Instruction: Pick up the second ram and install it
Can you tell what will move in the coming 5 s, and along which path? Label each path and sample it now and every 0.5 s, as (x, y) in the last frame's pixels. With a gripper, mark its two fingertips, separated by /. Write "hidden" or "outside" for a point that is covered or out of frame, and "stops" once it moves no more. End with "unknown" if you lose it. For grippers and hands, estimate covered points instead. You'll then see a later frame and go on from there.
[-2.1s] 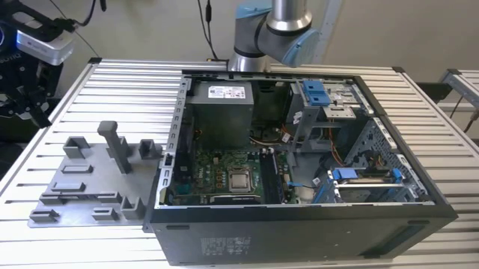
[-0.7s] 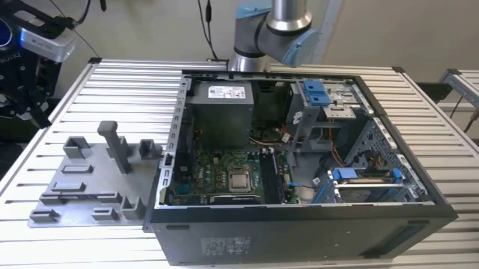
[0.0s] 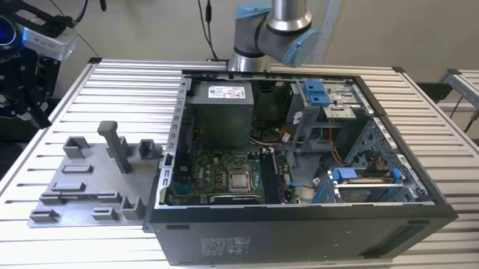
gripper: (45, 127)/(44, 127) (45, 127)/(44, 128) (45, 128)/(45, 128) (45, 129)/(45, 129) (46, 130)/(45, 130) (46, 130)/(46, 131) (47, 132)/(46, 132) (48, 134)/(47, 134) (49, 136)/(49, 137) (50, 139)/(50, 139) (51, 141)/(51, 141)

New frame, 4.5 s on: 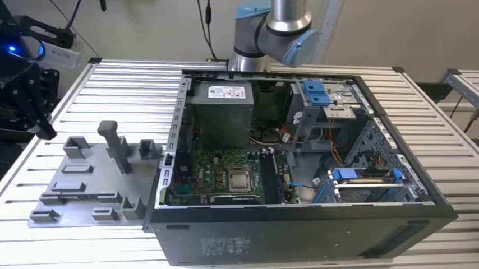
gripper: (50, 139)/(50, 139) (51, 141)/(51, 141) (53, 144)/(52, 144) (55, 147)/(55, 147) (55, 147)/(55, 148) (56, 147)/(55, 148) (59, 143)/(51, 152) (61, 143)/(50, 155) (63, 145)/(52, 157) (64, 147)/(54, 159) (65, 149)/(56, 161)

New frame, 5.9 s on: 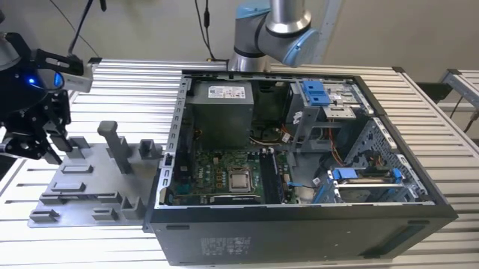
gripper: (67, 152)/(59, 164) (68, 154)/(60, 166) (69, 156)/(61, 168) (71, 157)/(63, 169) (72, 159)/(64, 171) (73, 161)/(65, 173) (74, 164)/(67, 176) (74, 166)/(68, 178) (75, 168)/(69, 180) stops

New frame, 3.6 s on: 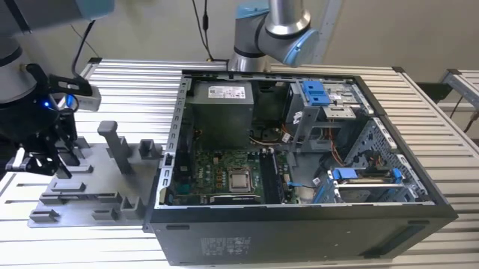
gripper: (75, 167)/(68, 179) (75, 169)/(69, 181) (76, 170)/(70, 182) (77, 171)/(71, 183) (77, 173)/(71, 185) (78, 176)/(72, 188) (79, 179)/(73, 192) (79, 182)/(74, 194) (80, 183)/(74, 195) stops

